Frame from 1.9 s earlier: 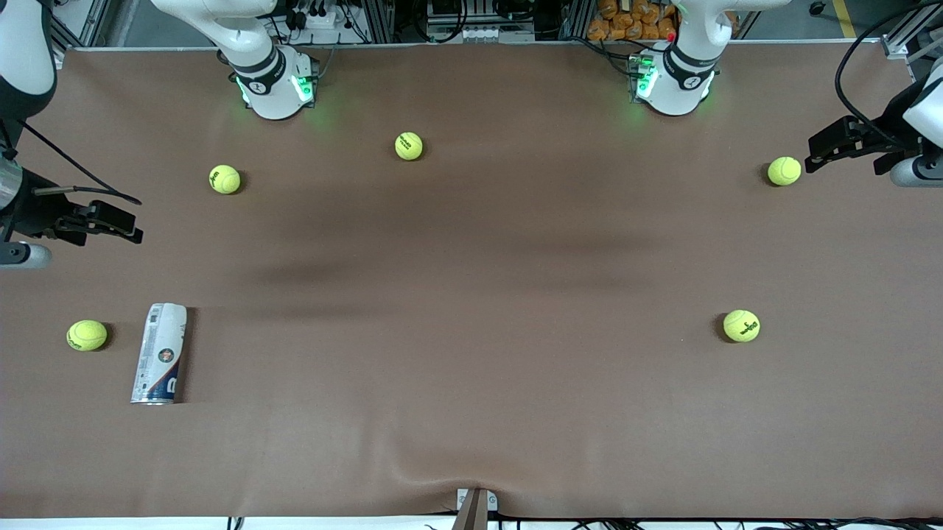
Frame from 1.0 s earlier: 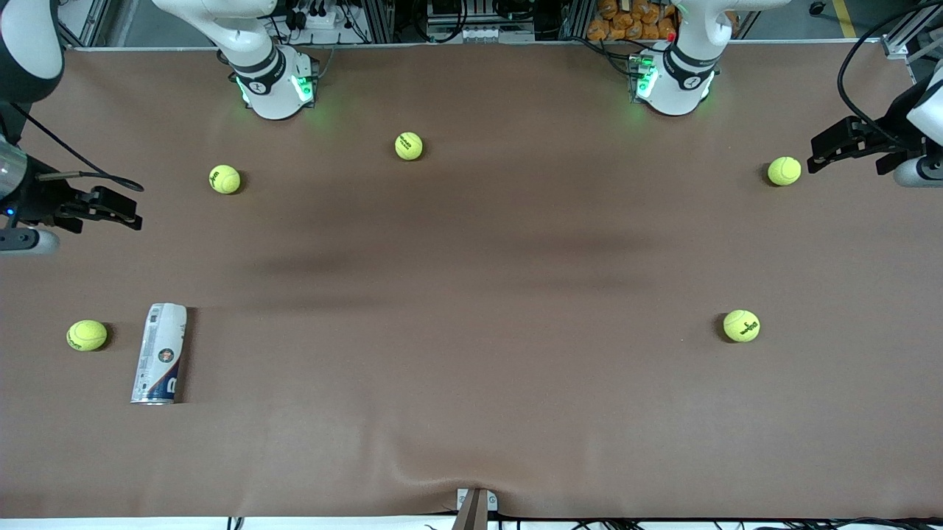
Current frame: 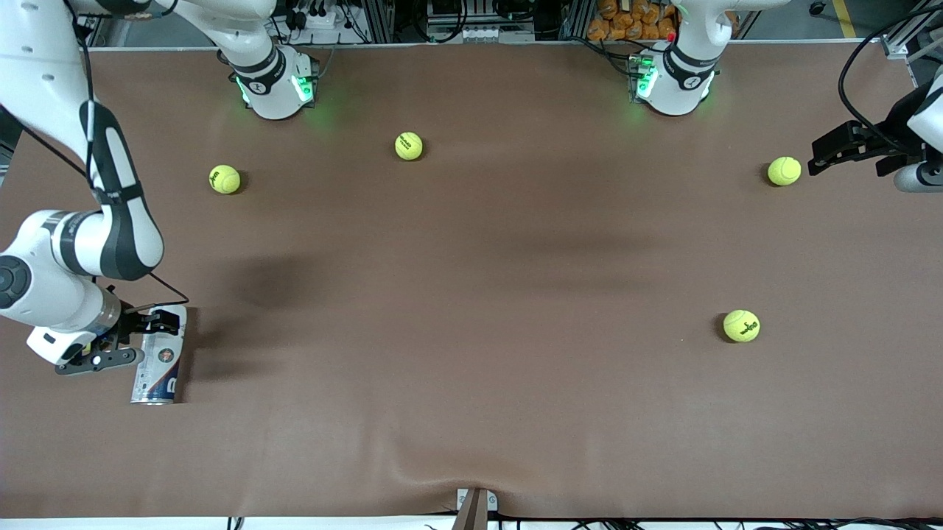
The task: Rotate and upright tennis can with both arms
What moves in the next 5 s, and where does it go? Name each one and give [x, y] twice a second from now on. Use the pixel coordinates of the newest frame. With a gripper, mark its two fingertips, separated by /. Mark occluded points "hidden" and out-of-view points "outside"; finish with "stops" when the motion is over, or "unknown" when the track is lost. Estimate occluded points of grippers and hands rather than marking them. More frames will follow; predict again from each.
white and blue tennis ball can: [159, 353] [159, 353] [159, 354] [162, 362] [165, 370] [243, 353] [385, 314] [457, 280] [469, 266] stops
robot's right gripper: [127, 339]/[172, 331] [134, 347]/[176, 336] [137, 344]/[178, 334] [144, 346]/[174, 338] [149, 359]/[176, 346] [204, 367]/[230, 344] [373, 326]/[385, 298] [449, 286]/[450, 259] [450, 274]/[449, 244] [445, 278]/[444, 241] [434, 275]/[440, 235]

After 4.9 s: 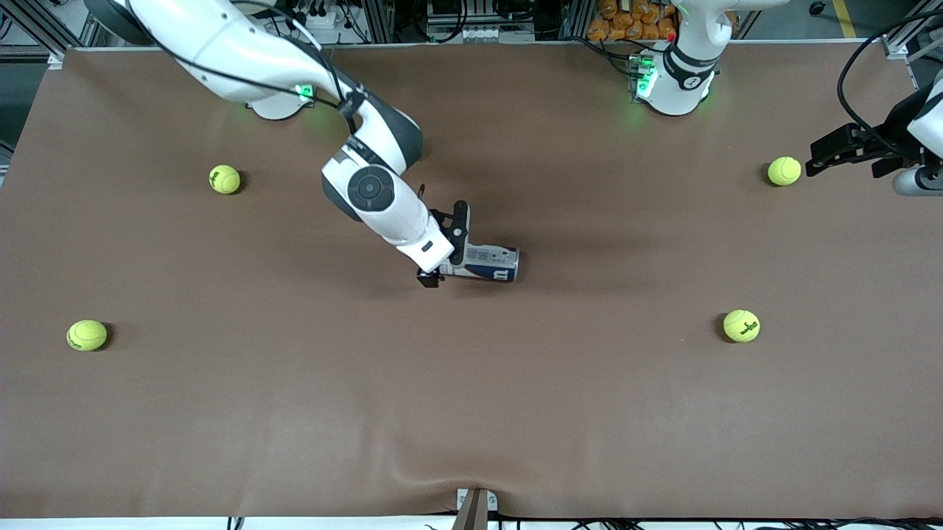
robot's left gripper: [810, 171]/[871, 172] [773, 184]/[823, 189] [726, 210]/[763, 219] [682, 236]/[708, 250] [636, 256]/[648, 271] [602, 263]/[606, 276] [573, 269]/[576, 280] [534, 275]/[540, 283] [521, 274]/[527, 281] [513, 271]/[521, 277] [507, 265]/[514, 271]
robot's right gripper: [440, 278]/[443, 239] [403, 267]/[422, 227] [328, 289]/[364, 257] [186, 275]/[233, 257] [107, 213]/[156, 199] [66, 198]/[113, 186] [71, 196]/[121, 181] [69, 191]/[122, 174] [53, 196]/[109, 182] [42, 192]/[99, 191] [32, 175]/[92, 182]

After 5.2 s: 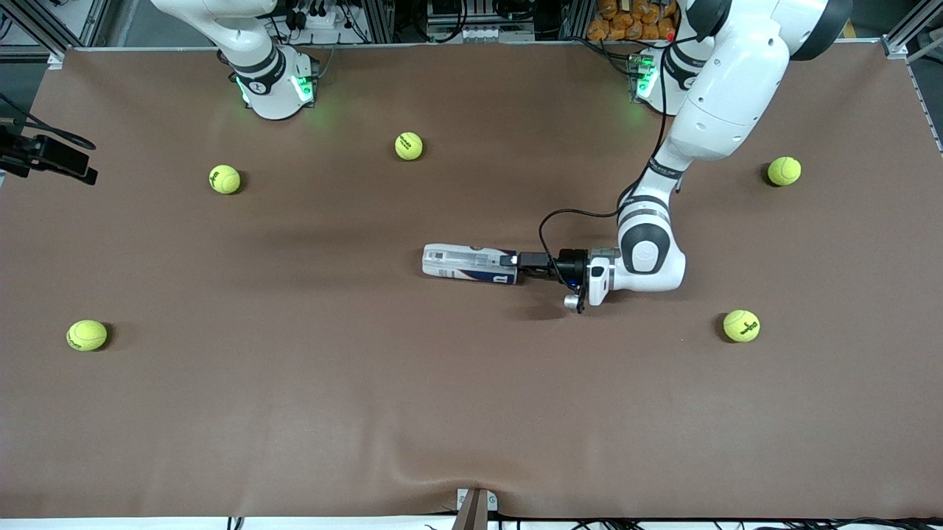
white and blue tennis ball can: [470, 265] [469, 265] [466, 273] [462, 287] [471, 280] [474, 254] [473, 224] stops
robot's left gripper: [500, 261]/[507, 267] [499, 264]/[501, 266] [495, 274]/[496, 275] [486, 288]/[487, 288] [476, 283]/[478, 283] [477, 245]/[479, 245] [462, 220]/[464, 220] [461, 221]/[463, 220] [453, 217]/[455, 217] [442, 226]/[465, 220] [427, 225]/[469, 215]
robot's right gripper: [31, 171]/[93, 178] [29, 172]/[92, 176] [27, 172]/[86, 176] [28, 172]/[87, 176] [17, 186]/[81, 190] [14, 187]/[79, 192] [23, 177]/[86, 182] [13, 187]/[78, 192] [5, 194]/[71, 199] stops

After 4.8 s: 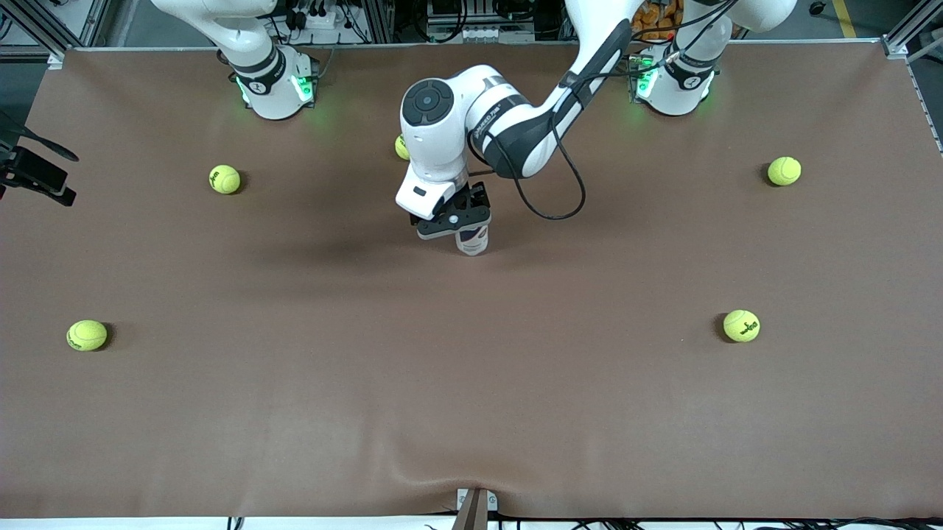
robot's left gripper: [430, 226]/[471, 216] [422, 218]/[467, 209] [433, 220]/[480, 211] [446, 225]/[495, 217] [498, 244]/[551, 236] [558, 268]/[613, 255] [633, 300]/[688, 286] [679, 309]/[734, 294] [735, 284]/[793, 273] [789, 231]/[848, 224] [823, 195]/[885, 192]

